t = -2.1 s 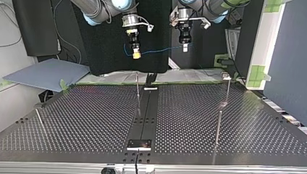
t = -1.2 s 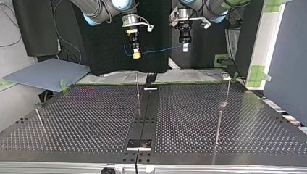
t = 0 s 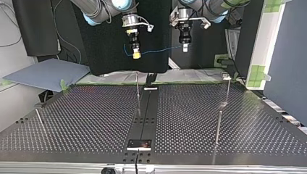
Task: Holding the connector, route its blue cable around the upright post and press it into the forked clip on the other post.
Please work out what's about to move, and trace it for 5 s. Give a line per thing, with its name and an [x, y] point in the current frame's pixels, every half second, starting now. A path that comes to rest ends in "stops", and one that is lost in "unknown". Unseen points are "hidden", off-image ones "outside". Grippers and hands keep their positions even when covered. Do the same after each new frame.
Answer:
robot's left gripper: [185, 50] [185, 50] [185, 50] [185, 50] [185, 50] [185, 50] [185, 50] [185, 50] [185, 50] [189, 46] [194, 47]
robot's right gripper: [137, 55] [137, 55] [137, 55] [137, 55] [137, 55] [137, 55] [137, 55] [137, 55] [137, 55] [135, 53] [135, 49]

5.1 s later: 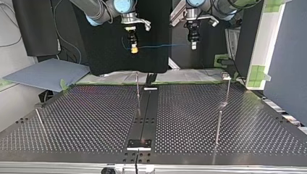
blue cable: [167, 45] [167, 55] [168, 64] [169, 72] [174, 81] [183, 89] [191, 98] [199, 109] [205, 118] [207, 123] [205, 123]
robot's left gripper: [194, 47] [193, 58] [199, 65] [202, 73] [209, 84] [225, 92] [235, 106] [249, 124] [257, 135] [263, 142] [251, 141]
robot's right gripper: [135, 49] [133, 61] [131, 68] [132, 77] [138, 86] [143, 96] [152, 103] [157, 110] [160, 119] [162, 122] [163, 124]

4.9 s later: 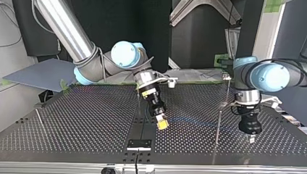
blue cable: [205, 123] [204, 124] [202, 124] [200, 122] [198, 120] [196, 117] [193, 113] [190, 109] [186, 102] [182, 96] [178, 91]
robot's left gripper: [252, 141] [248, 142] [239, 136] [234, 129] [233, 129] [232, 127] [232, 127] [234, 127] stops
robot's right gripper: [164, 123] [162, 124] [162, 123] [164, 115] [162, 109] [156, 102] [152, 96] [151, 89] [146, 74] [142, 59] [136, 51]

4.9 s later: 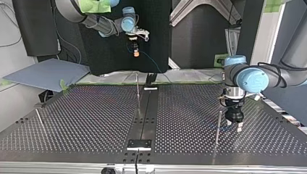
blue cable: [178, 91] [177, 89] [176, 89] [175, 89] [174, 88] [172, 87] [172, 87] [172, 87] [173, 87] stops
robot's left gripper: [235, 127] [235, 127] [235, 127] [235, 126] [235, 126] [235, 126] [235, 125] [236, 124] [235, 124] [232, 118] [228, 113]
robot's right gripper: [137, 53] [132, 48] [129, 49] [128, 51] [124, 51] [120, 52] [118, 54] [118, 56] [120, 57] [124, 56] [124, 56]

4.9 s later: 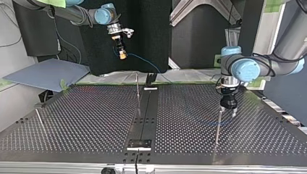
robot's left gripper: [229, 113] [225, 109] [220, 101] [217, 95] [220, 87] [231, 94] [244, 95] [249, 97] [233, 98] [228, 92] [231, 88]

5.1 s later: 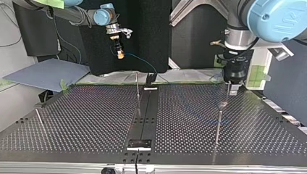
robot's left gripper: [232, 88] [238, 87] [238, 86] [228, 95] [207, 101] [195, 105] [196, 107] [189, 107] [196, 110] [193, 114] [196, 114]

